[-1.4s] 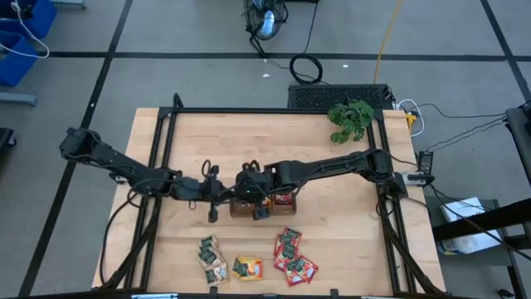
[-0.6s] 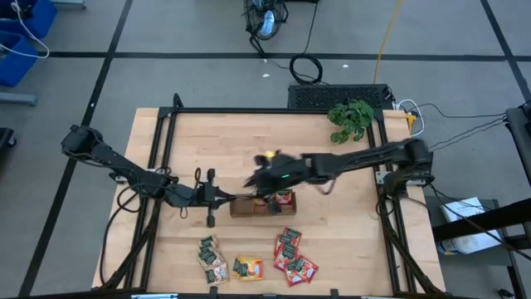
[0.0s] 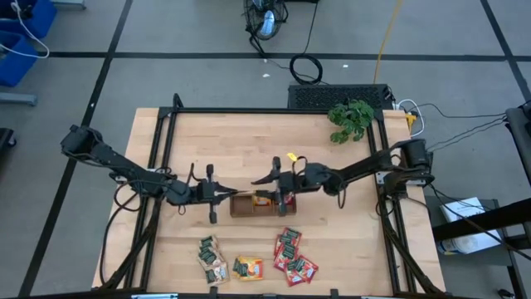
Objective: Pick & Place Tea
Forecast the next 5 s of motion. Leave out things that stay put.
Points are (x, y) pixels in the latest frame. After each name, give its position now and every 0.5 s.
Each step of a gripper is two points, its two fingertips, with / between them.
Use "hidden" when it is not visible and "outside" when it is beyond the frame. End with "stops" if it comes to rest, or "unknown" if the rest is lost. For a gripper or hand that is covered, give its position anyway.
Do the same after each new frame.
robot's left gripper: (239, 192)/(239, 192) (239, 192)/(239, 192) (239, 189)/(239, 189) (239, 189)/(239, 189) (239, 192)/(239, 195) (229, 196)/(229, 204) (221, 200)/(220, 209) (220, 200)/(219, 210) (220, 201)/(219, 210) (217, 205)/(216, 215) (221, 213)/(220, 223)
robot's right gripper: (251, 192)/(251, 184) (248, 191)/(248, 183) (247, 191)/(247, 184) (244, 190)/(244, 187) (246, 191)/(246, 191) (248, 192)/(248, 192) (245, 200)/(245, 200) (243, 197)/(243, 196) (242, 194)/(243, 185) (250, 197)/(250, 186) (286, 222)/(286, 213)

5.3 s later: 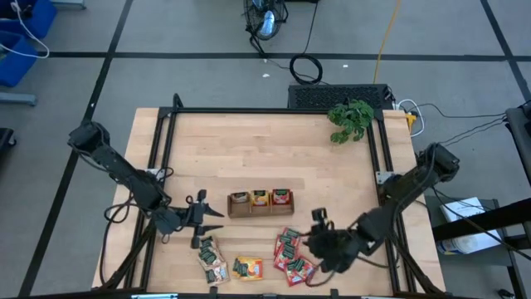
red tea bag: (306, 269) (306, 269) (306, 269) (306, 269) (306, 269) (304, 268) (301, 267) (299, 262) (297, 255) stops
robot's right gripper: (303, 243)/(302, 238) (308, 261)/(307, 259) (303, 261)/(300, 250) (302, 261)/(299, 250) (301, 265)/(298, 256) (301, 261)/(300, 256) (301, 258)/(301, 258) (300, 253)/(300, 253) (298, 249)/(298, 248) (294, 248)/(289, 240) (294, 259)/(288, 254)

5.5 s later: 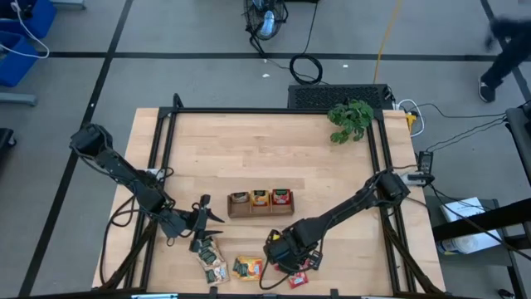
robot's right gripper: (294, 259)/(288, 256) (294, 262)/(287, 259) (297, 258)/(291, 255) (303, 253)/(297, 250) (299, 248)/(293, 243) (303, 249)/(300, 244) (303, 251)/(300, 245) (304, 246)/(304, 245) (305, 240)/(305, 240) (299, 234)/(299, 233) (298, 247)/(295, 240)

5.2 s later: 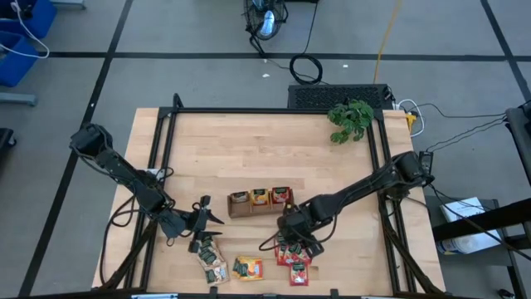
robot's left gripper: (225, 225)/(223, 234) (225, 224)/(223, 234) (225, 224)/(223, 234) (225, 224)/(223, 234) (225, 224)/(223, 233) (225, 224)/(223, 233) (228, 223)/(227, 232) (258, 232)/(256, 241) (289, 237)/(284, 245) (293, 234)/(284, 241) (294, 234)/(284, 241)
robot's right gripper: (298, 246)/(293, 236) (302, 249)/(297, 241) (305, 248)/(302, 243) (311, 245)/(310, 245) (301, 243)/(301, 243) (294, 230)/(294, 230) (293, 218)/(293, 218) (304, 231)/(304, 231) (307, 231)/(307, 231) (304, 238)/(304, 234) (301, 235)/(301, 233)

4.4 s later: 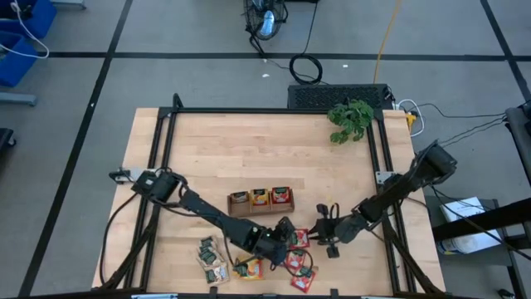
red tea bag: (295, 259) (295, 259) (295, 257) (299, 253) (300, 250) (297, 248) stops
red tea bag: (297, 238) (296, 238) (295, 238) (294, 237) (293, 236) (290, 235) (288, 234) stops
robot's left gripper: (292, 233)/(283, 241) (295, 233)/(286, 241) (292, 234)/(283, 242) (294, 229)/(286, 237) (289, 228)/(289, 228) (289, 229)/(288, 229) (273, 254)/(273, 254) (277, 251)/(277, 251) (279, 250)/(278, 250) (281, 243)/(281, 243) (274, 224)/(273, 225)
robot's right gripper: (307, 239)/(306, 235) (301, 237)/(301, 234) (301, 231)/(301, 228) (300, 227)/(300, 225) (299, 227)/(299, 224) (298, 232)/(297, 229) (309, 243)/(303, 234) (296, 244)/(289, 236) (286, 249)/(280, 242) (286, 250)/(285, 249) (282, 247)/(282, 247)

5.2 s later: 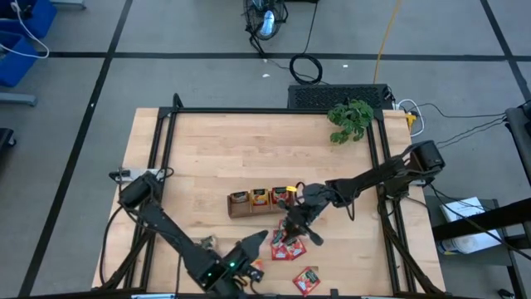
red tea bag: (285, 232) (283, 219) (287, 208) (282, 207) (275, 207) (270, 208) (270, 208) (271, 206) (272, 204) (272, 201) (276, 197)
robot's left gripper: (268, 229)/(267, 230) (260, 218)/(259, 223) (256, 195)/(254, 202) (261, 205)/(260, 214) (269, 205)/(267, 219) (271, 203)/(271, 215) (272, 207)/(272, 208) (271, 203)/(271, 204) (271, 203)/(271, 203) (270, 202)/(270, 203) (260, 197)/(260, 208)
robot's right gripper: (280, 242)/(280, 242) (283, 219)/(283, 219) (290, 208)/(290, 208) (283, 204)/(283, 203) (276, 209)/(276, 208) (275, 208)/(275, 207) (275, 208)/(275, 208) (277, 207)/(279, 196) (276, 205)/(276, 198) (275, 198)/(275, 198) (279, 195)/(279, 195)

